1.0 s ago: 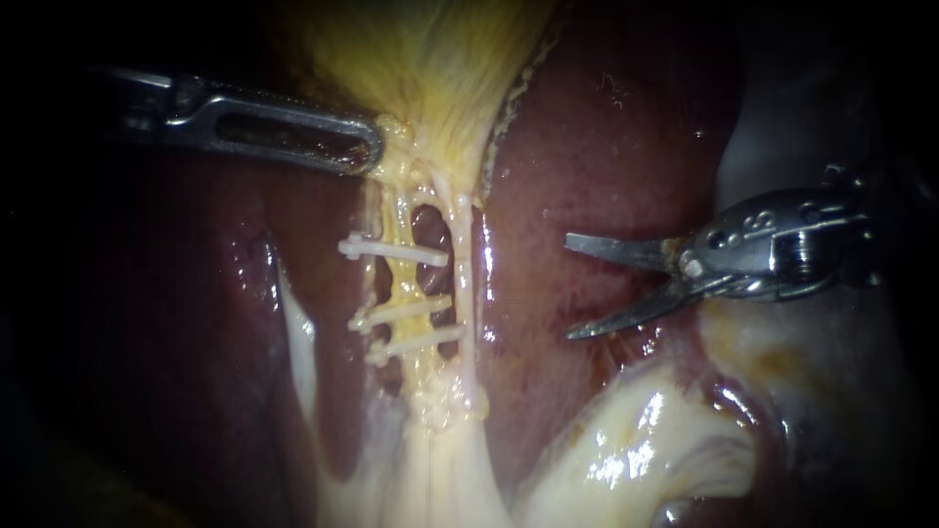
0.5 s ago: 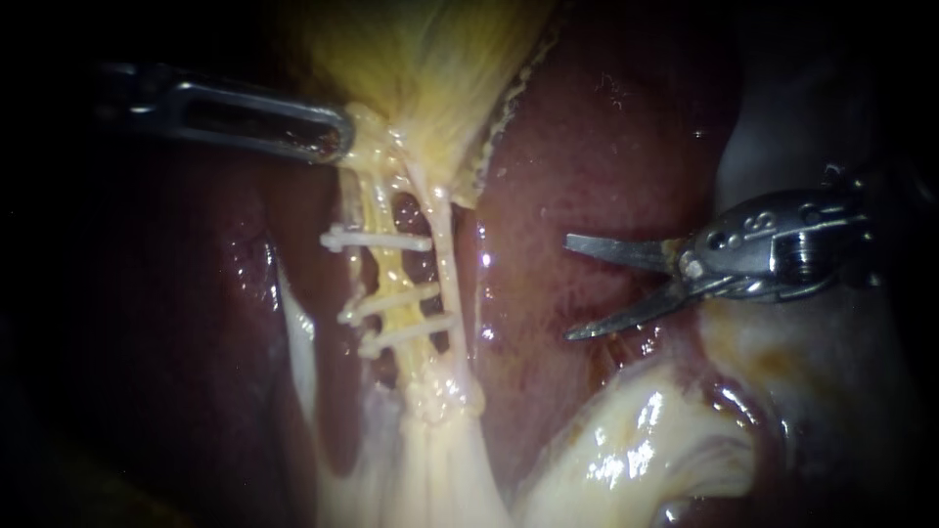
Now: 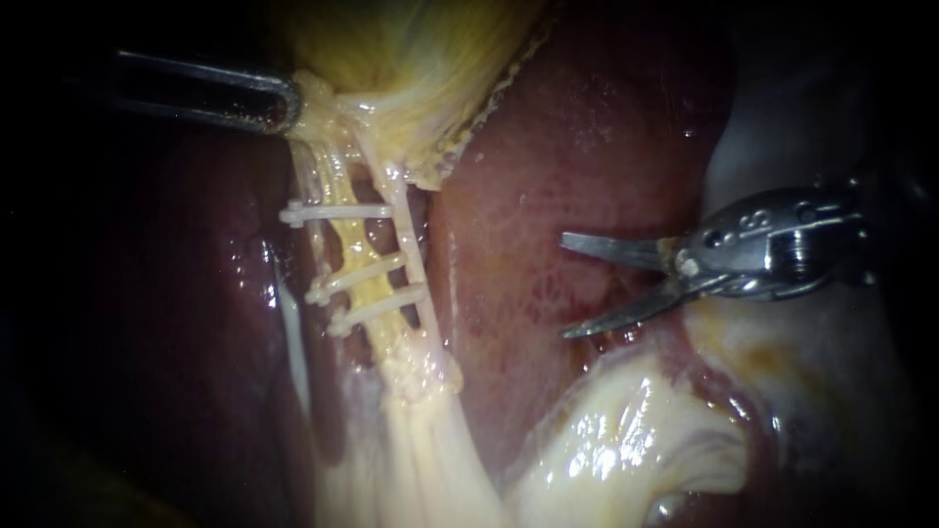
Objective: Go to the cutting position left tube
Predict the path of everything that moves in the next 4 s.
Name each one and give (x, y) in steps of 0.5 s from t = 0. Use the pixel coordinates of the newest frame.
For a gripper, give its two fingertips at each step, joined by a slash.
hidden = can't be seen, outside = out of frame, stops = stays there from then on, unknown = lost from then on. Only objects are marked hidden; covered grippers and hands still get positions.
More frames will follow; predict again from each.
yellowish tube (cystic duct): (358, 252) (359, 257) (361, 261) (361, 261) (361, 261) (350, 262) (339, 265) (342, 270) (347, 276)
white surgical clip: (336, 213) (339, 216) (342, 219) (342, 219) (341, 219) (332, 222) (325, 225) (336, 221) (355, 209)
white surgical clip: (355, 277) (358, 279) (361, 282) (362, 283) (363, 285) (359, 292) (357, 298) (354, 313) (345, 344)
white surgical clip: (376, 309) (379, 312) (381, 315) (382, 316) (382, 318) (374, 319) (367, 322) (366, 331) (359, 353)
left gripper: (301, 100)/(293, 116) (305, 103)/(298, 119) (311, 109)/(304, 125) stops
right gripper: (560, 239)/(563, 334) (481, 243)/(486, 333) (414, 249)/(418, 330) (396, 240)/(392, 313) (376, 236)/(364, 306) (327, 244)/(318, 310) (266, 252)/(271, 316) (246, 248)/(249, 295) (232, 251)/(236, 271)

